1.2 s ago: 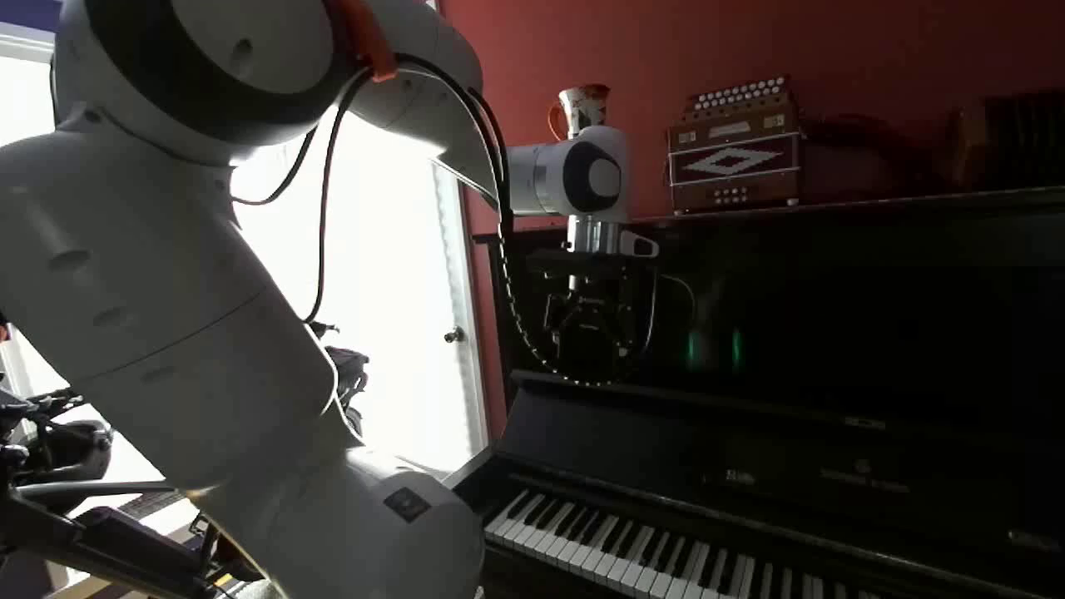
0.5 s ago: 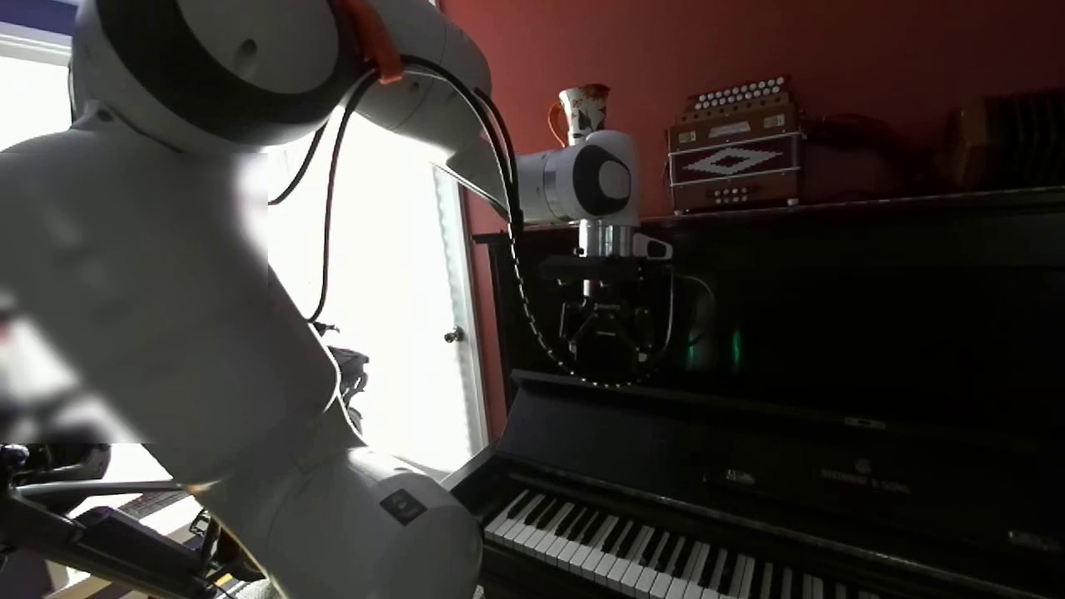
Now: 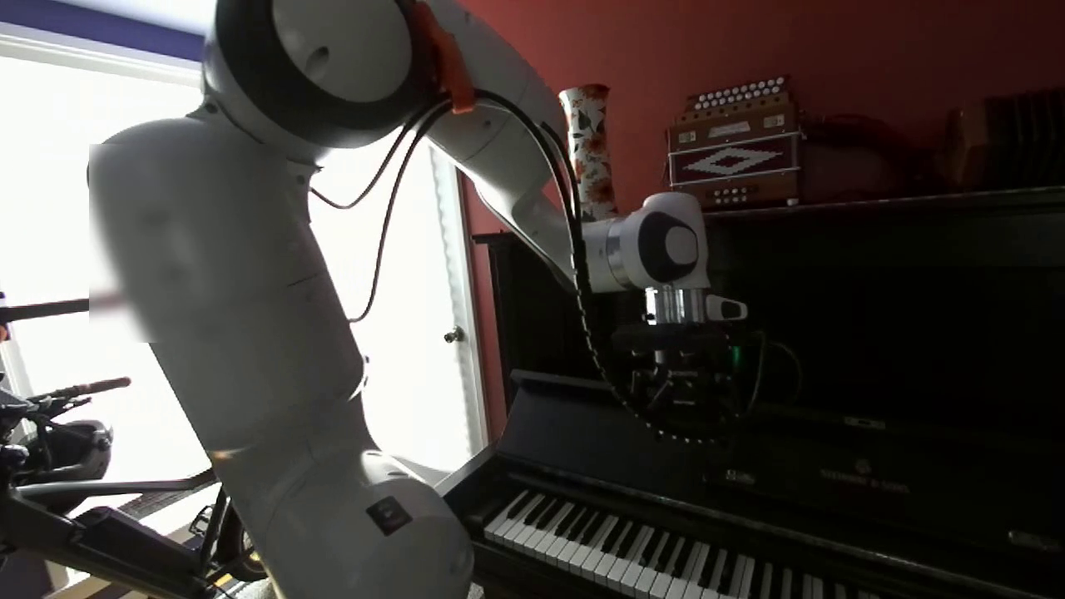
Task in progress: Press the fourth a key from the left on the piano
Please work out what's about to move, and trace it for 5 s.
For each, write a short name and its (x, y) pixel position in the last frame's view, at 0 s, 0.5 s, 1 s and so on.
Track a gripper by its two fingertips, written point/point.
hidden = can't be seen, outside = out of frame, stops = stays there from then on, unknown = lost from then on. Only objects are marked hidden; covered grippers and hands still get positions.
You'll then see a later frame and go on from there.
gripper: (725, 450)/(663, 443) (763, 536)/(694, 520) (769, 550)/(698, 531) (778, 581)/(710, 559) outside/(747, 594) outside outside outside outside stops

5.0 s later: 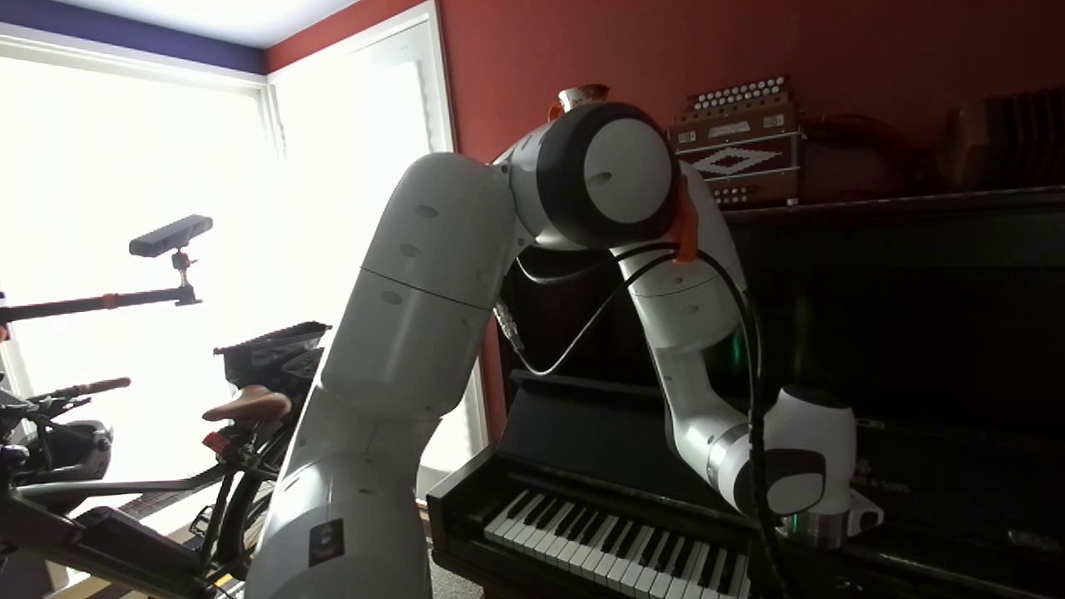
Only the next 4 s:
gripper: outside outside outside outside outside outside (813, 593)/(797, 589) (837, 575)/(779, 563) (840, 554)/(768, 542)

